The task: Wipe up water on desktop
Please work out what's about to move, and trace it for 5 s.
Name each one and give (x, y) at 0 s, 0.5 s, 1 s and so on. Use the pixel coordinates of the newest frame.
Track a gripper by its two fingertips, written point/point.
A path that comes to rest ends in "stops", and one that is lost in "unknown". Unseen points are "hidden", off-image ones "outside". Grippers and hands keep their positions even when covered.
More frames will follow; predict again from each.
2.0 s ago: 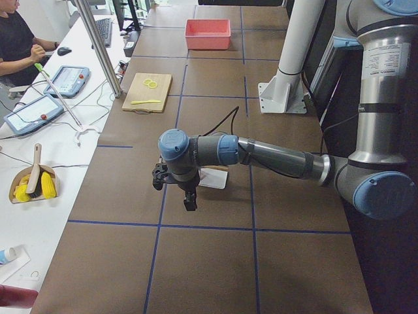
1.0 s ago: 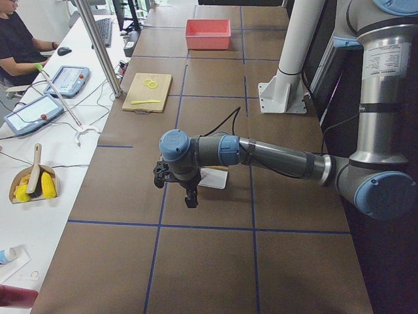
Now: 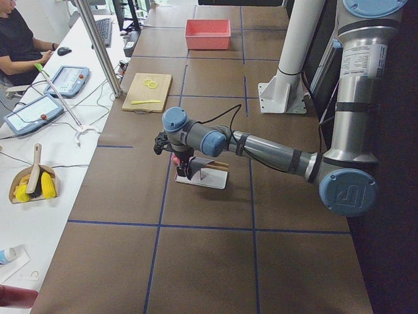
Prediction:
red and grey cloth: (191, 164) (191, 164) (191, 164) (191, 163) (191, 154) (191, 127) (195, 105) (203, 86) (208, 72) stops
robot's left gripper: (187, 174)/(192, 156) (187, 169)/(191, 154) (187, 164)/(189, 158) (188, 160)/(188, 159) (188, 154)/(189, 153) (187, 120)/(187, 119) (200, 85)/(200, 84) (207, 66)/(207, 65) (207, 57)/(206, 57) stops
robot's right gripper: (217, 4)/(215, 1) (217, 5)/(216, 1) (218, 5)/(216, 2) (218, 5)/(216, 2) (217, 6)/(215, 2) (215, 11)/(211, 7) (211, 23)/(207, 20) (209, 38)/(204, 36) (215, 57)/(209, 54) (224, 68)/(216, 64) (226, 70)/(218, 66)

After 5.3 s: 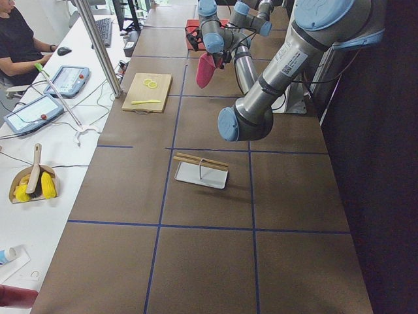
red and grey cloth: (207, 69) (208, 69) (209, 69) (210, 70) hidden hidden hidden hidden hidden hidden (220, 67)
robot's left gripper: (210, 55)/(209, 54) (211, 55)/(211, 54) (212, 54)/(211, 54) (212, 57)/(208, 50) (204, 59)/(197, 47) (196, 71)/(191, 58) (187, 83)/(183, 69) (182, 98)/(179, 84) (178, 109)/(176, 95) (177, 116)/(176, 101) (177, 123)/(177, 108)
robot's right gripper: (222, 69)/(215, 65) (218, 68)/(212, 63) (216, 69)/(214, 67) (215, 68)/(215, 67) (220, 64)/(220, 64) (226, 59)/(226, 59) (225, 66)/(225, 66) (222, 86)/(222, 86) (221, 78)/(221, 78) (223, 61)/(223, 61) (226, 71)/(226, 70)

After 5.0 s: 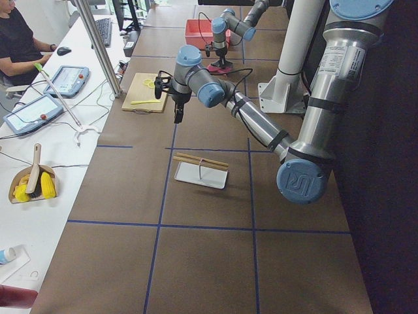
red and grey cloth: (220, 67) (221, 74) (221, 74) (219, 59) (216, 38) (213, 23) (212, 20) (211, 22) (211, 29) (211, 35) (211, 35)
robot's left gripper: (177, 123)/(177, 108) (177, 124)/(178, 109) (177, 125)/(178, 109) (177, 125)/(178, 110) (175, 134)/(177, 118) (175, 141)/(178, 125) (175, 141)/(178, 124) (175, 141)/(178, 125) (176, 145)/(179, 129) (170, 167)/(178, 150) (172, 195)/(180, 174)
robot's right gripper: (226, 71)/(226, 70) (226, 88)/(226, 87) (224, 79)/(224, 78) (224, 58)/(223, 58) (218, 35)/(218, 35) (219, 14)/(219, 14) (218, 14)/(218, 13) (215, 21)/(215, 21) (216, 25)/(215, 21) (210, 11)/(209, 6) (209, 4)/outside

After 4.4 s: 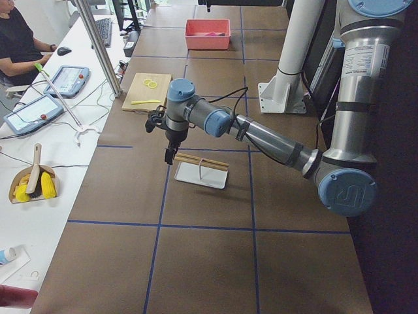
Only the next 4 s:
robot's left gripper: (171, 163)/(178, 146) (171, 191)/(179, 170) (193, 212)/(198, 189) (207, 215)/(212, 191) (208, 214)/(213, 190) (206, 218)/(211, 195) (192, 220)/(196, 197) (188, 220)/(192, 196) (188, 217)/(192, 193)
robot's right gripper: (211, 14)/(210, 8) (209, 4)/outside (211, 4)/outside stops

